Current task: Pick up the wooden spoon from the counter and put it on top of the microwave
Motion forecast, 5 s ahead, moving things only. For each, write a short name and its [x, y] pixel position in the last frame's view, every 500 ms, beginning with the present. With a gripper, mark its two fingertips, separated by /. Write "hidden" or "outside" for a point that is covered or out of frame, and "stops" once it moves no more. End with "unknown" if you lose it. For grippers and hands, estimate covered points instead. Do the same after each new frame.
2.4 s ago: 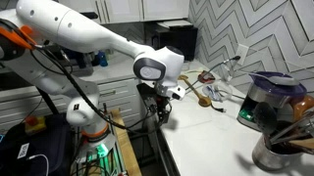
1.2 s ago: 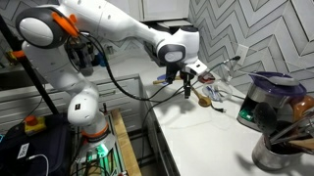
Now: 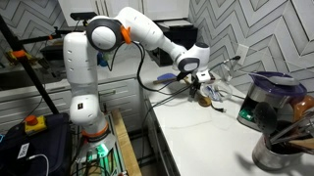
wooden spoon: [198, 94] [198, 94] [199, 95] [200, 96] [202, 97] [207, 101] [206, 84] [206, 59] [208, 55] [205, 46] [194, 30]
gripper: [193, 98]/[198, 90] [193, 97]/[199, 89] [195, 94]/[203, 89] [197, 96]/[200, 94] [198, 97]/[200, 96] [205, 103]/[208, 102] [206, 94]/[210, 92] [208, 59]/[212, 56] [209, 60]/[213, 57] [210, 46]/[213, 42] [197, 27]/[199, 24]

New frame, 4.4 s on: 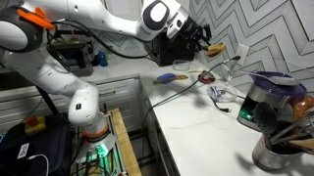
wooden spoon: [208, 49] [196, 33] [186, 20] [180, 16] [177, 16] [168, 19] [168, 21] [168, 20] [170, 22] [169, 25] [167, 27]
gripper: [209, 52]/[212, 48] [202, 29]/[204, 26] [184, 20]/[185, 17] [180, 17]/[181, 14] [175, 16]/[176, 13] [165, 22]/[166, 19] [167, 24]/[167, 22] [169, 23]/[169, 21] [170, 24]/[171, 22] [170, 29]/[171, 27] [168, 30]/[169, 28]

